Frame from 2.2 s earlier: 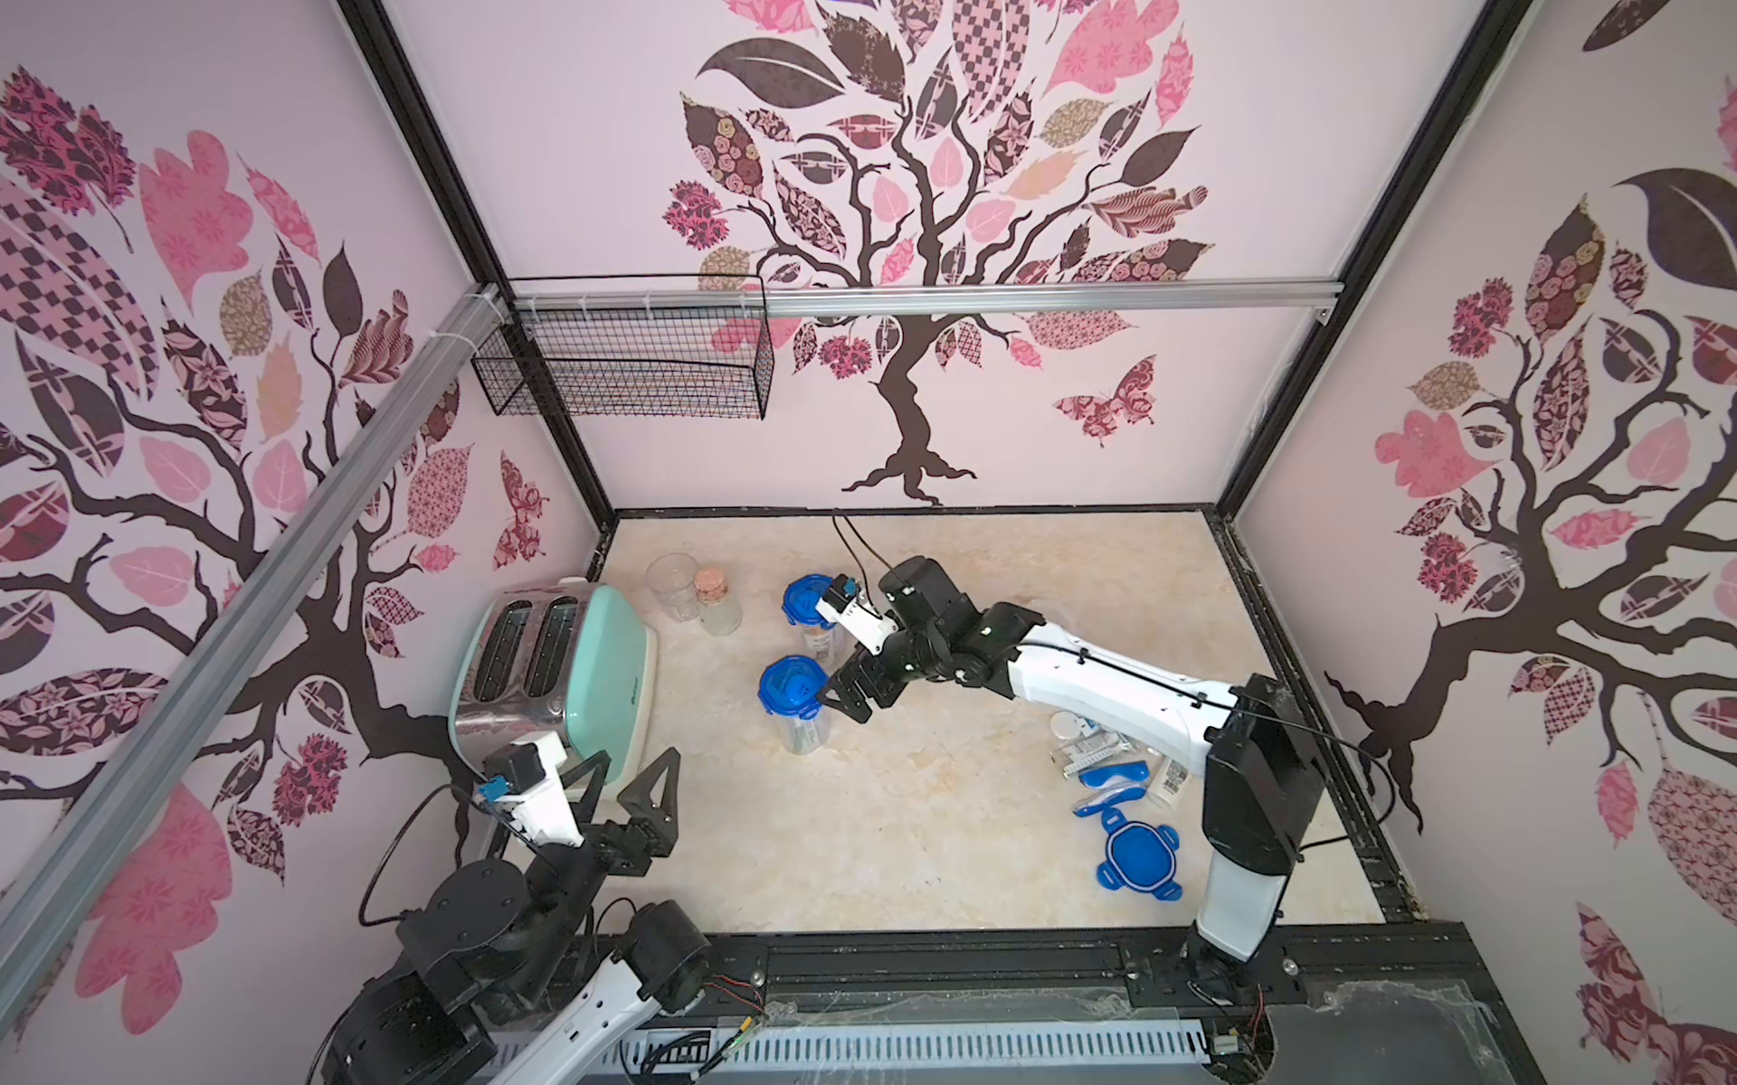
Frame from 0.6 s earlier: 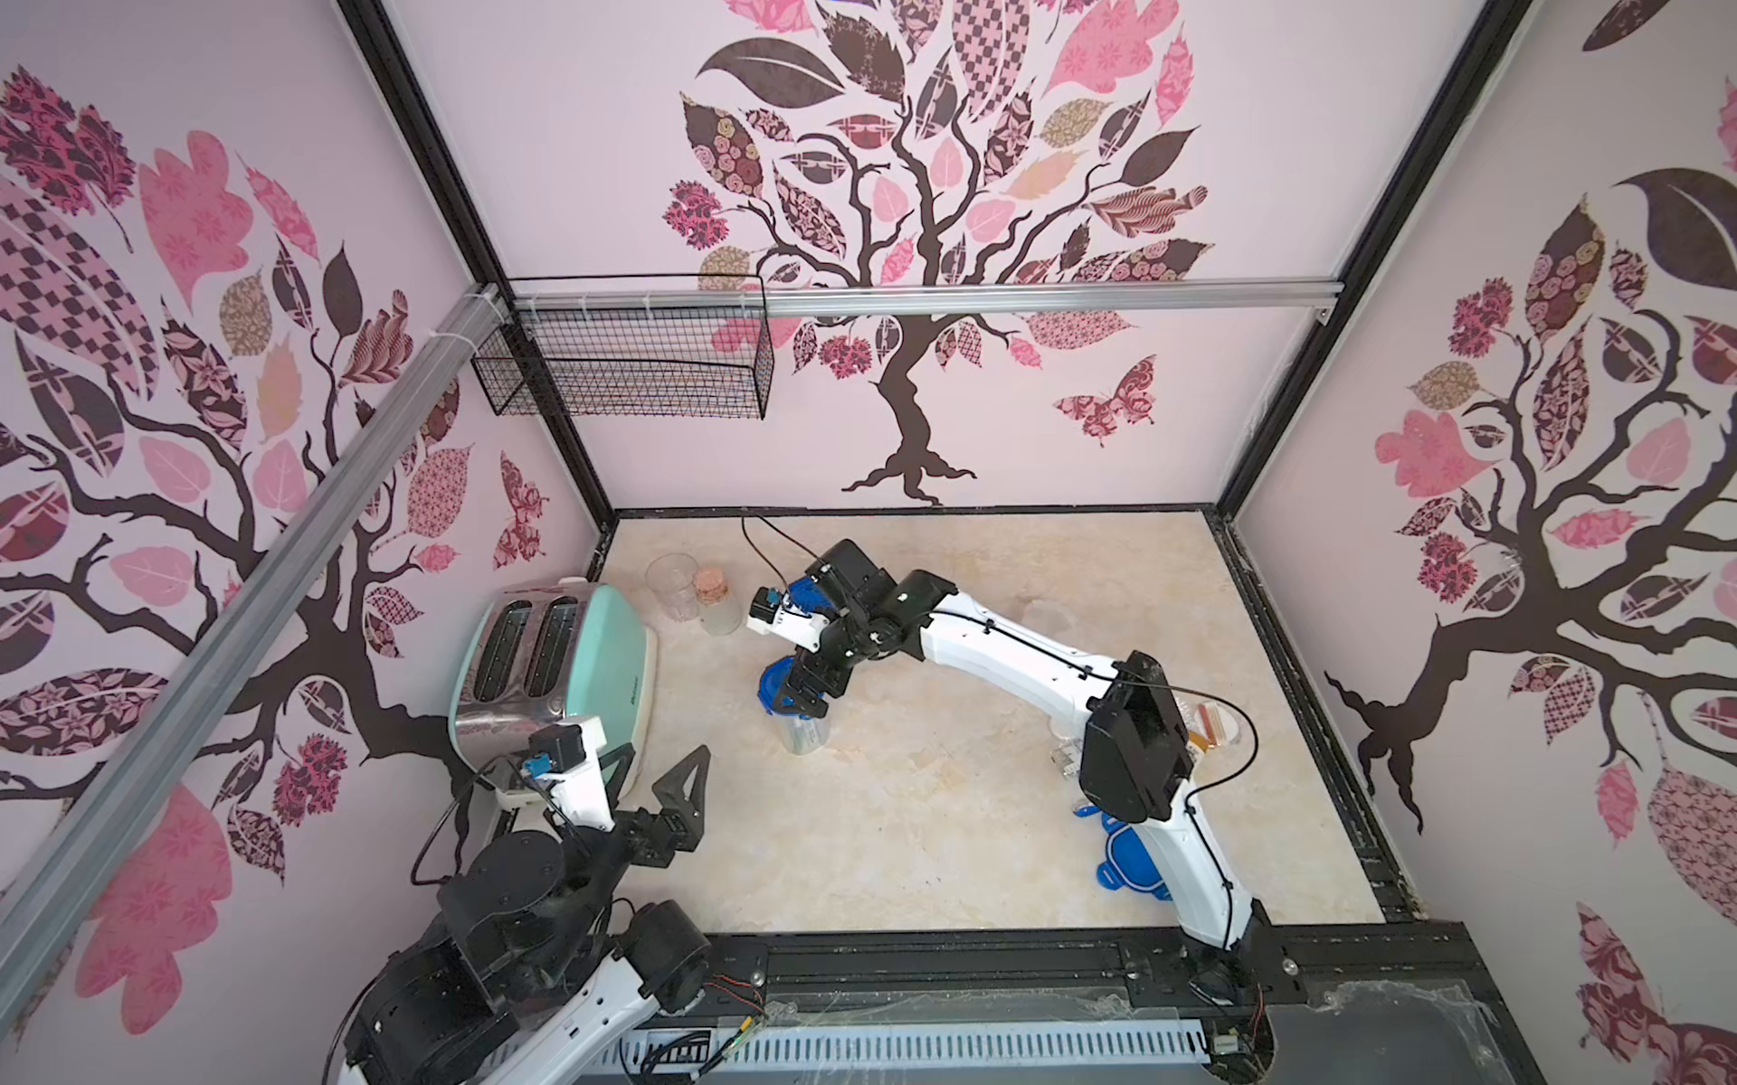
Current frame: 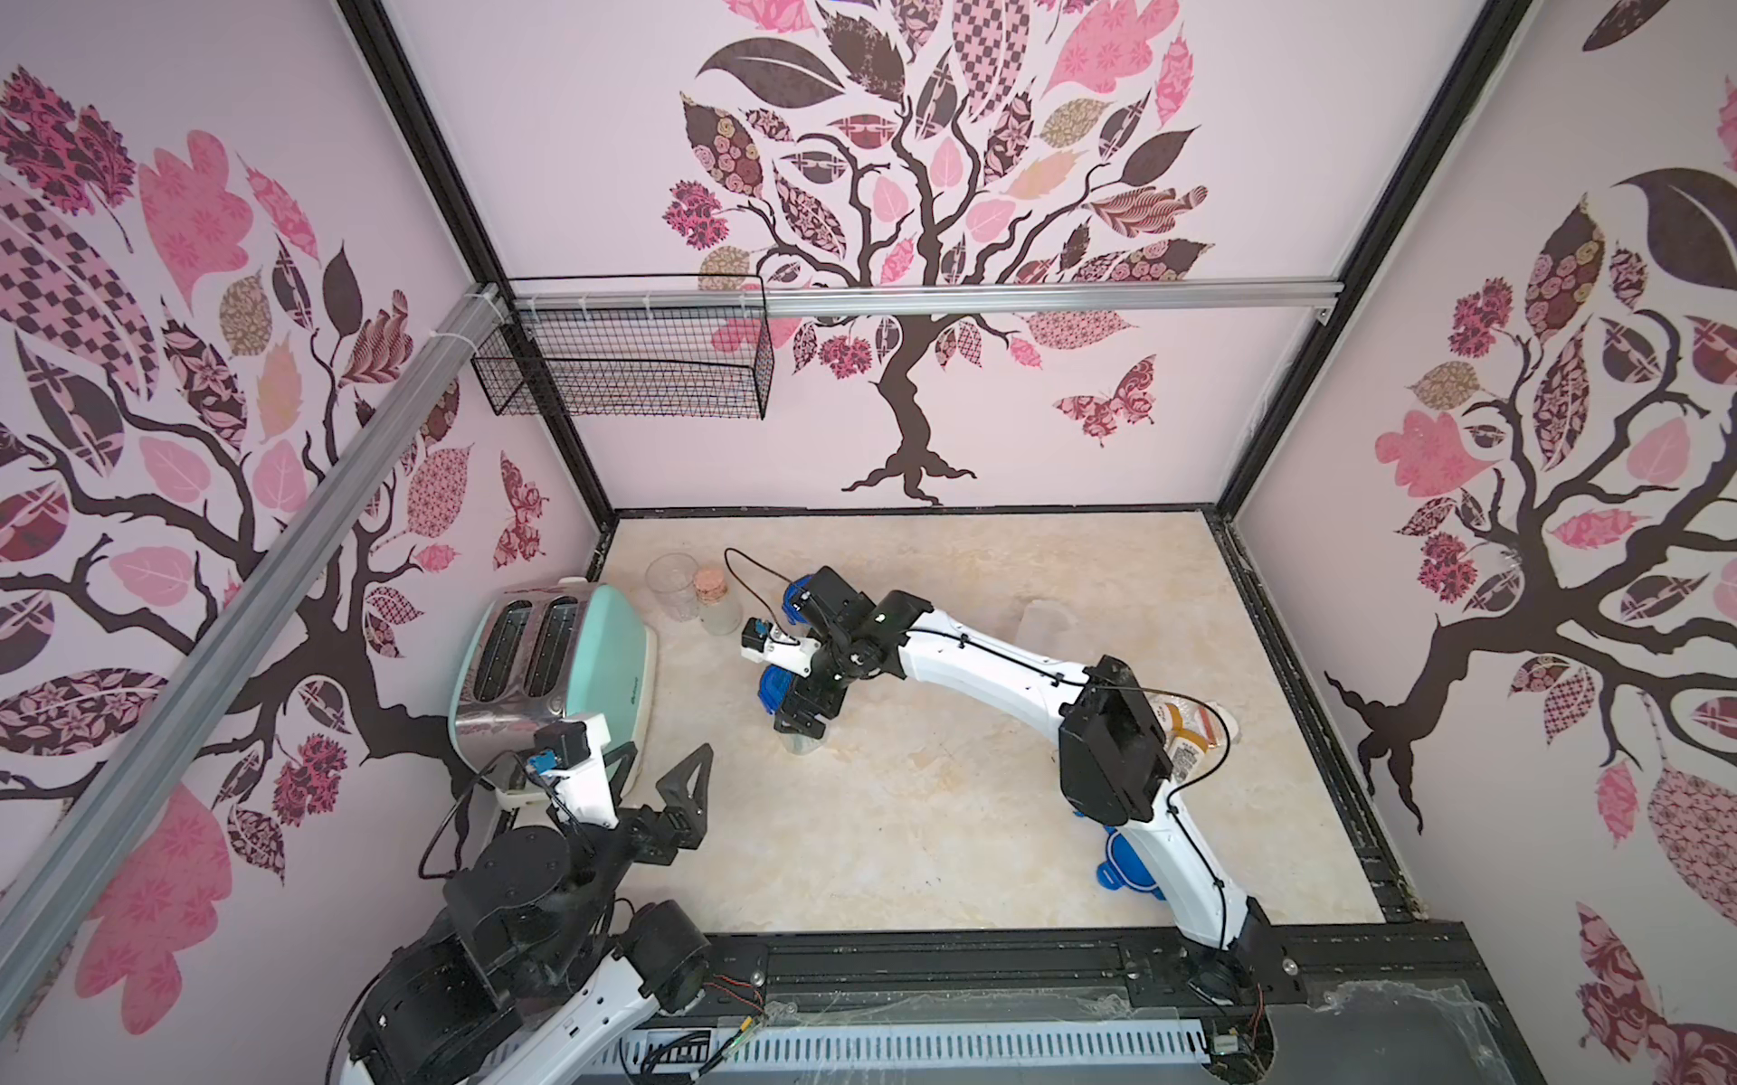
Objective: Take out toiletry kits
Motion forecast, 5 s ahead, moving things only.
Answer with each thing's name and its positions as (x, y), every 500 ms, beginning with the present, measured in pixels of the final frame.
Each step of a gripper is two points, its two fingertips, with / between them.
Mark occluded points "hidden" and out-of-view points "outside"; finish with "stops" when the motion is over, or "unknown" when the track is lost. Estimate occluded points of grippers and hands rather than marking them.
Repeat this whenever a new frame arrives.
clear container with blue lid: (795, 703) (795, 700) (839, 727) (873, 724) (908, 722) stops
robot's left gripper: (640, 744)/(713, 749) (640, 744)/(713, 749) (641, 744)/(714, 749) (649, 742)/(721, 749) (655, 740)/(728, 746) (713, 719)/(781, 728) (877, 666)/(905, 665) (942, 687)/(947, 686) stops
robot's right gripper: (777, 730)/(800, 673) (767, 716)/(789, 661) (810, 739)/(833, 685) (888, 741)/(920, 690) (885, 723)/(923, 676) (884, 700)/(929, 653) (975, 703)/(1026, 677) (981, 762)/(1017, 742) (967, 783)/(994, 765) (938, 784)/(960, 773) (913, 759)/(930, 753)

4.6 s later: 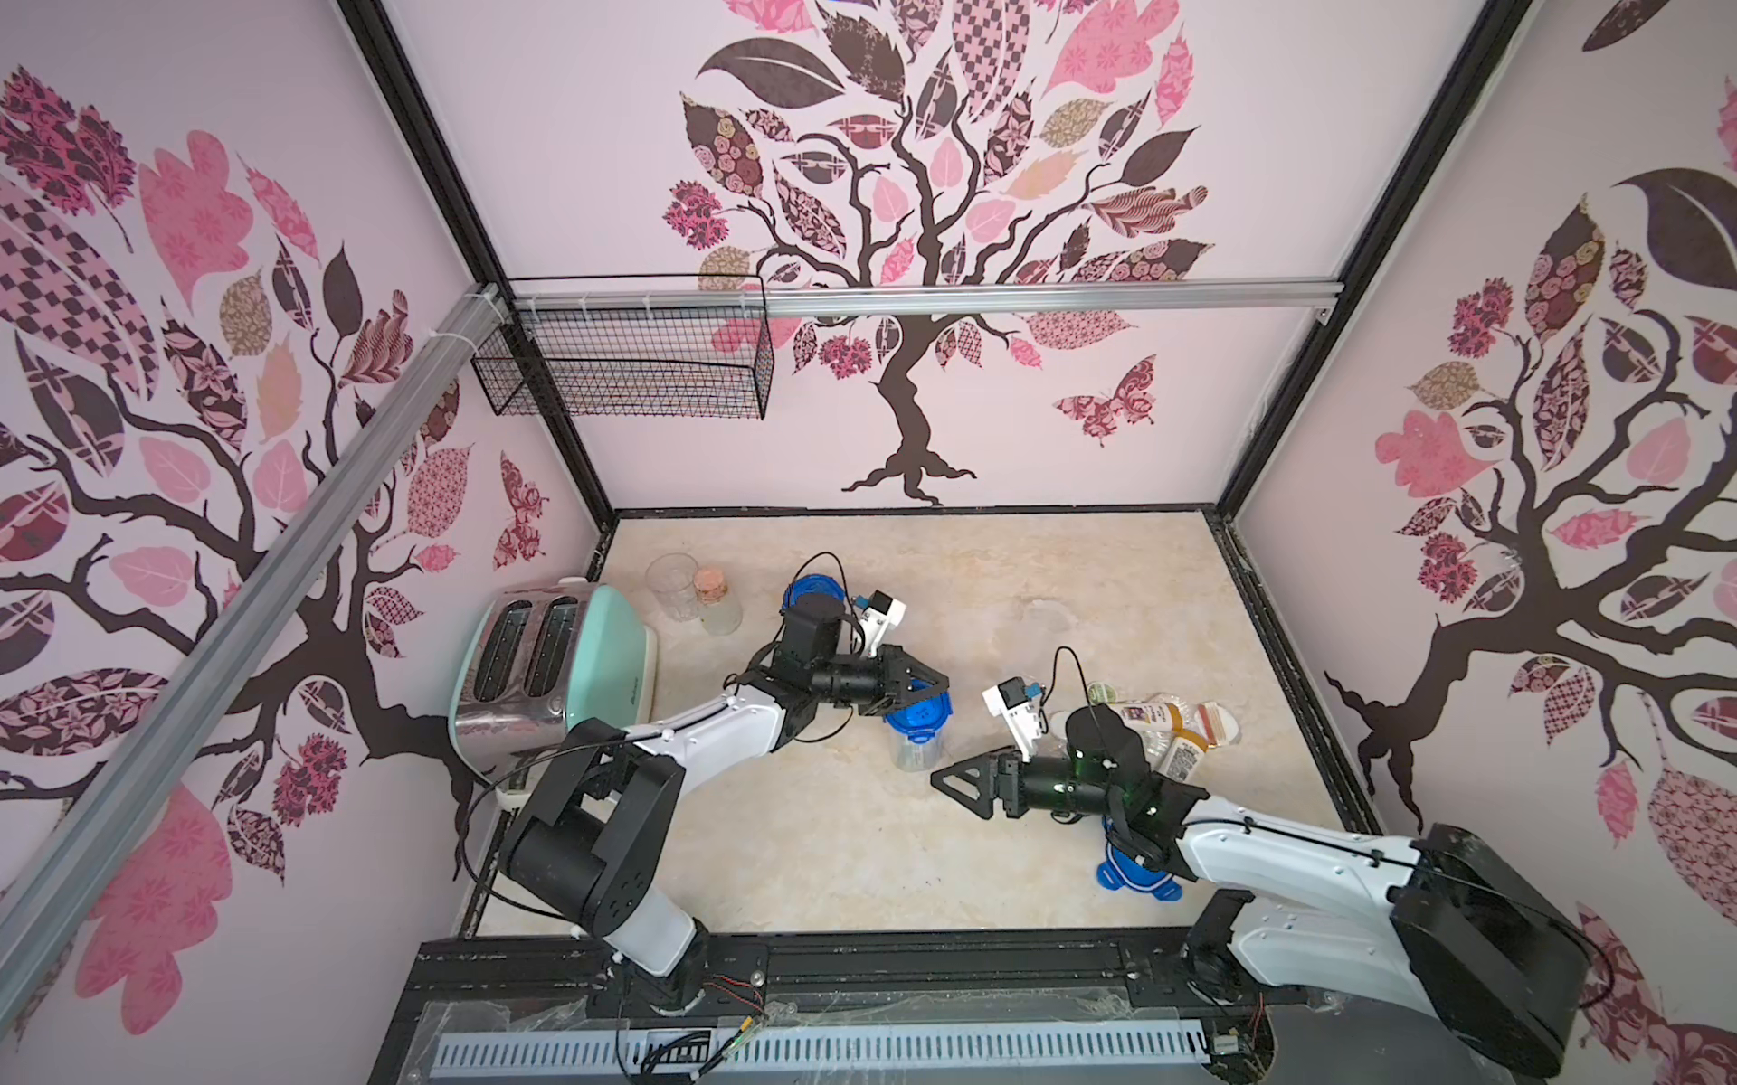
robot's right gripper: (933, 779)/(954, 771) (910, 760)/(927, 753) (907, 763)/(925, 756) (897, 757)/(916, 747) (899, 761)/(920, 749) (900, 761)/(918, 746) (899, 769)/(911, 745) (901, 780)/(908, 745) (905, 789)/(911, 749) (910, 770)/(917, 743) (913, 753)/(918, 739)

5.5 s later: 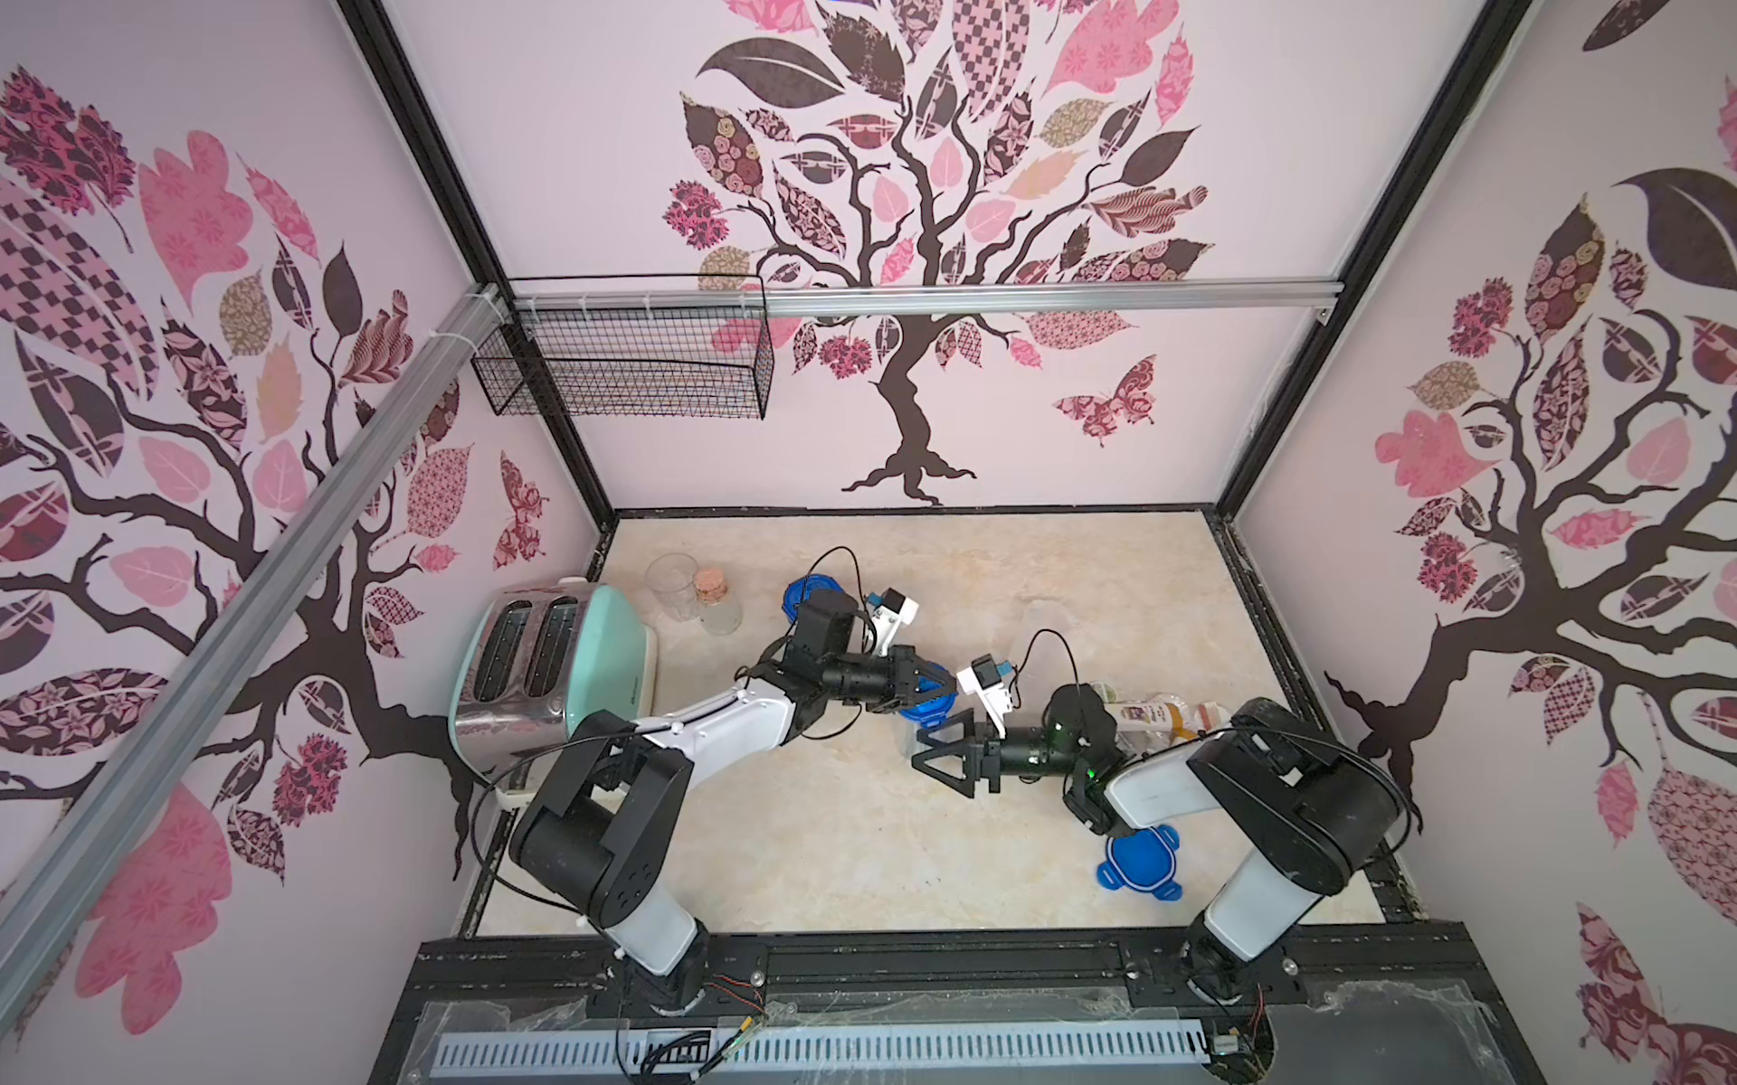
robot's left gripper: (952, 686)/(953, 686) (954, 688)/(954, 687) (955, 689)/(955, 689) (957, 695)/(957, 695) (959, 695)/(959, 694) (958, 693)/(960, 692) (928, 655)/(952, 651) (868, 733)/(902, 728) (896, 725)/(926, 718) (900, 706)/(928, 698) (903, 703)/(931, 695)
robot's right gripper: (913, 757)/(918, 733) (915, 766)/(919, 729) (918, 773)/(922, 733) (929, 791)/(931, 752) (921, 783)/(919, 755) (921, 786)/(921, 755) (934, 789)/(947, 759) (941, 709)/(980, 689) (932, 718)/(962, 700) (932, 774)/(949, 756) (947, 716)/(982, 703)

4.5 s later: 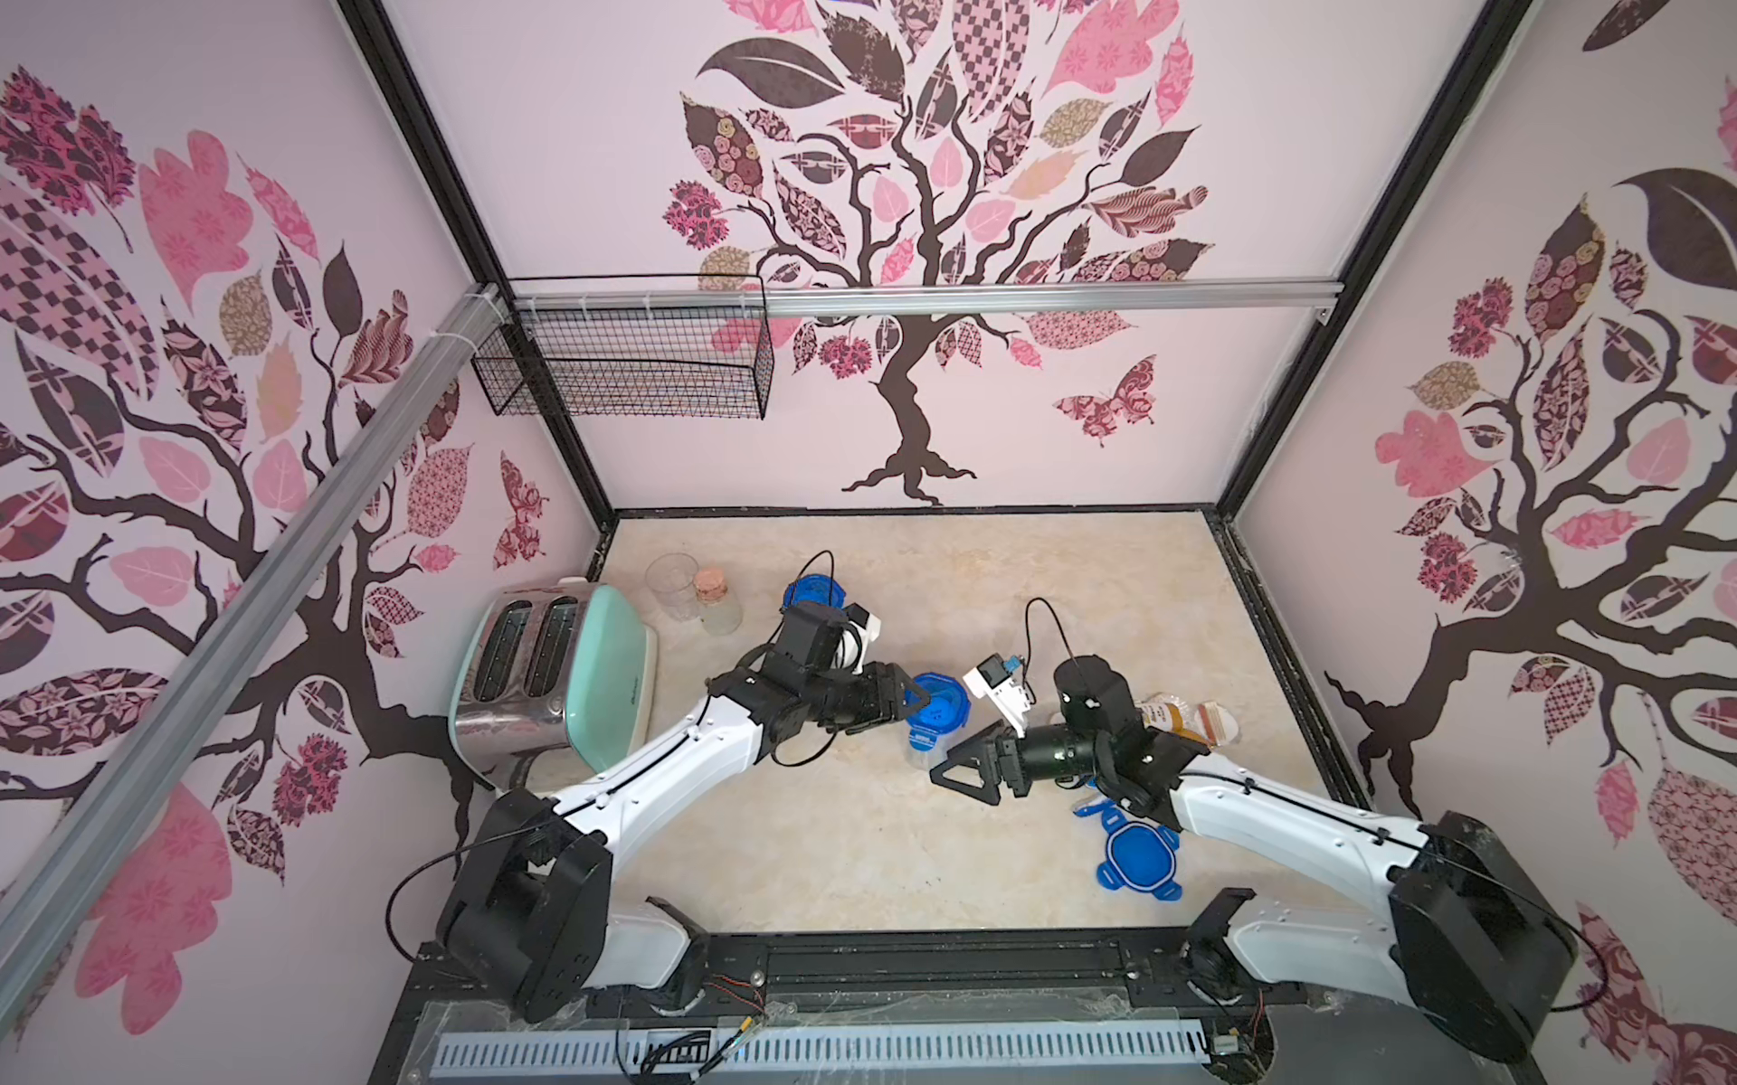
robot's left gripper: (900, 706)/(928, 698) (903, 703)/(931, 695) (908, 698)/(933, 690) (917, 691)/(941, 683) (915, 684)/(940, 676) (949, 690)/(964, 688) (961, 720)/(967, 719) stops
robot's right gripper: (932, 774)/(949, 756) (947, 716)/(982, 703) (942, 732)/(970, 717) (938, 760)/(958, 751) (921, 776)/(939, 765) (958, 773)/(980, 761) (958, 768)/(975, 752) (947, 788)/(959, 773) (936, 774)/(949, 764) (921, 779)/(937, 771) (915, 779)/(930, 767)

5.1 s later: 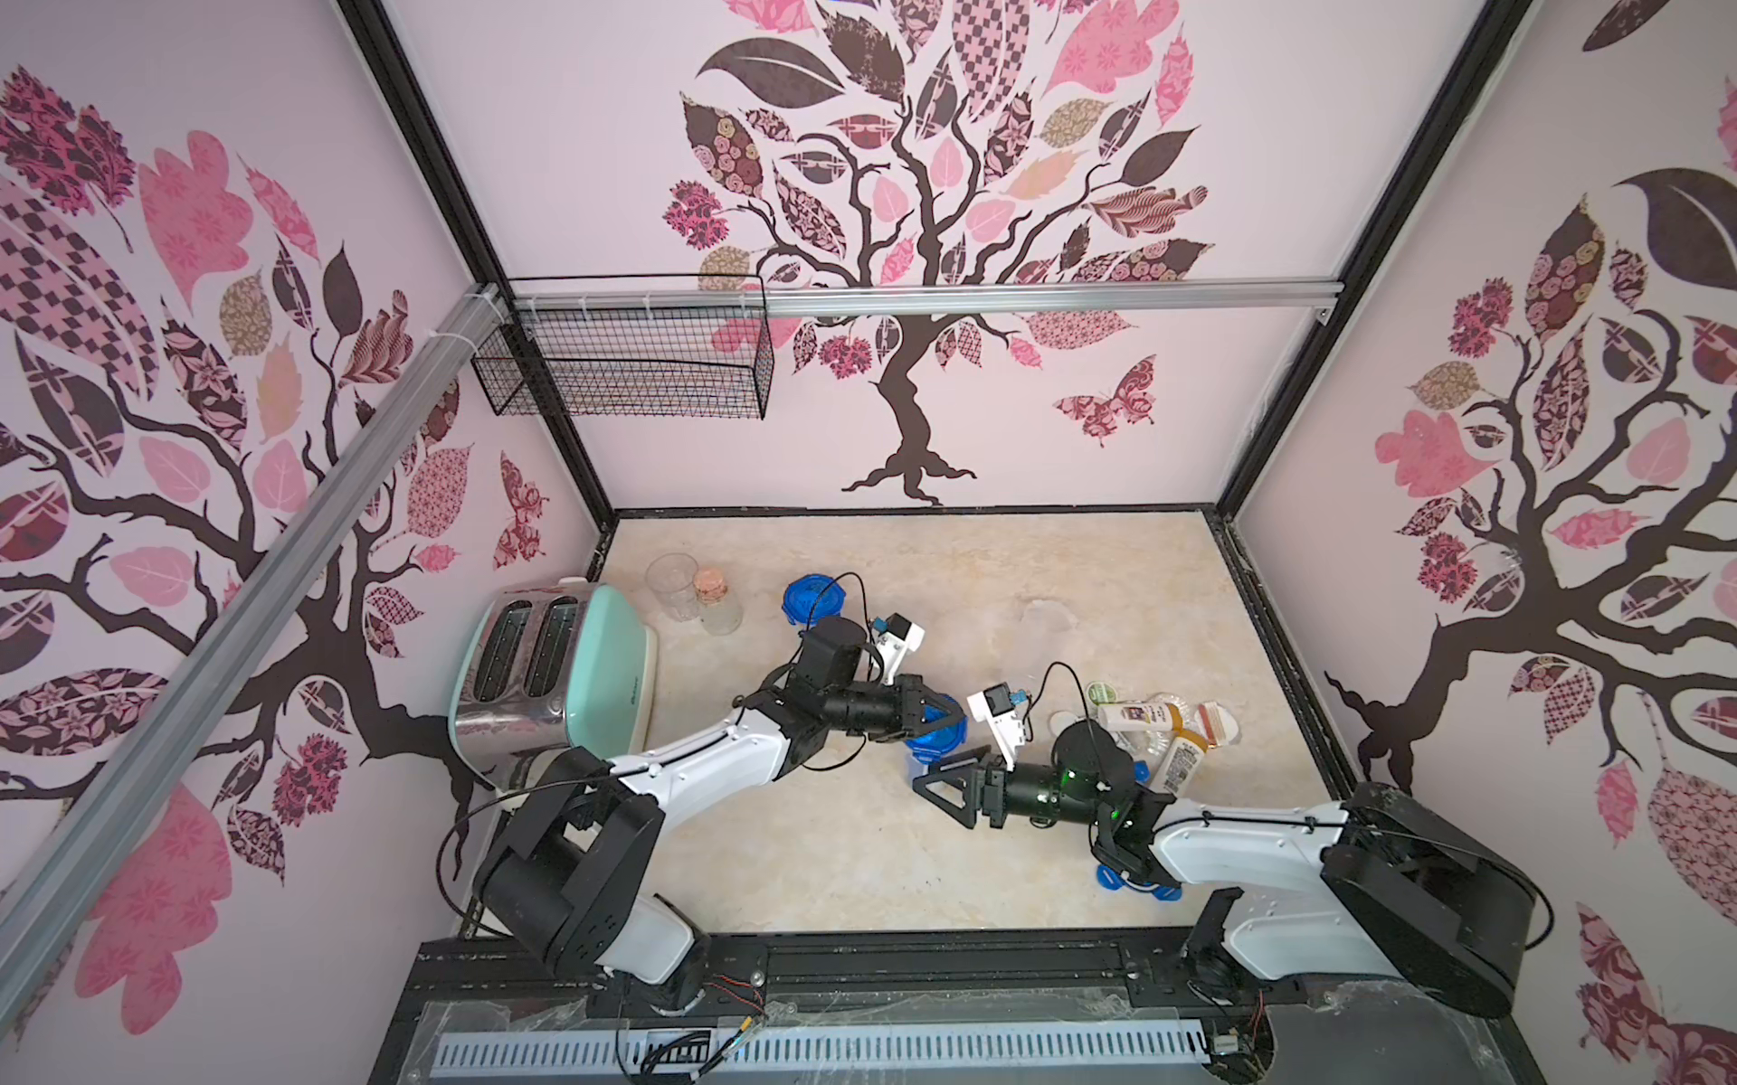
robot's left gripper: (959, 715)/(959, 715) (958, 715)/(959, 715) (958, 714)/(959, 714) (944, 705)/(953, 702) (891, 723)/(911, 719) (871, 762)/(894, 756) (863, 765)/(888, 760) (876, 744)/(900, 736) (893, 733)/(911, 726) (897, 722)/(915, 715) (902, 717)/(921, 709)
robot's right gripper: (914, 783)/(929, 768) (912, 801)/(923, 773) (917, 817)/(923, 776) (944, 834)/(948, 782) (964, 763)/(987, 732) (951, 726)/(982, 708) (943, 716)/(973, 705) (938, 725)/(960, 718) (940, 755)/(957, 750) (928, 779)/(943, 773) (927, 773)/(940, 771)

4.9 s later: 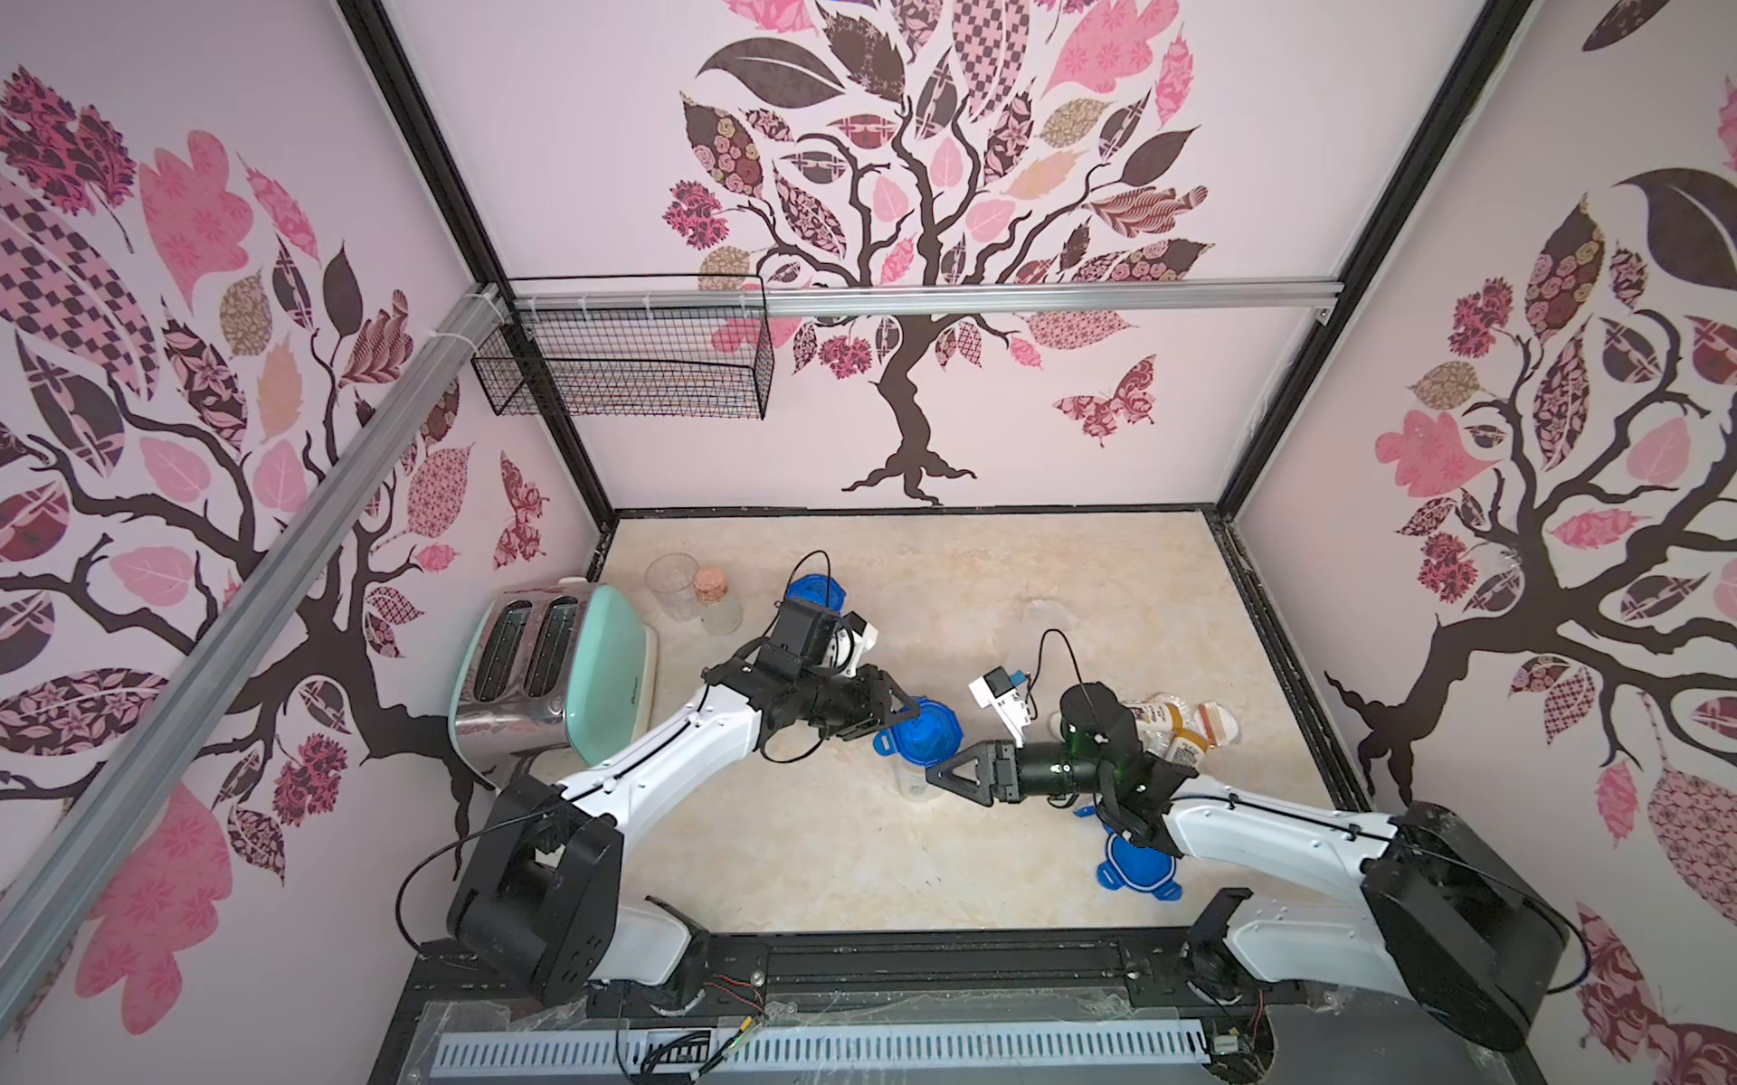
robot's left gripper: (900, 719)/(919, 711) (903, 715)/(922, 707) (888, 704)/(915, 695) (931, 702)/(942, 697) (951, 719)/(954, 718) (945, 717)/(947, 717) (950, 719)/(950, 719) stops
robot's right gripper: (927, 774)/(941, 772) (917, 779)/(931, 777) (918, 788)/(935, 779) (921, 795)/(935, 780) (925, 803)/(938, 787) (924, 795)/(935, 780) (920, 788)/(932, 776) (918, 792)/(928, 774) (922, 798)/(928, 777) (924, 802)/(926, 781) (929, 828)/(914, 794)

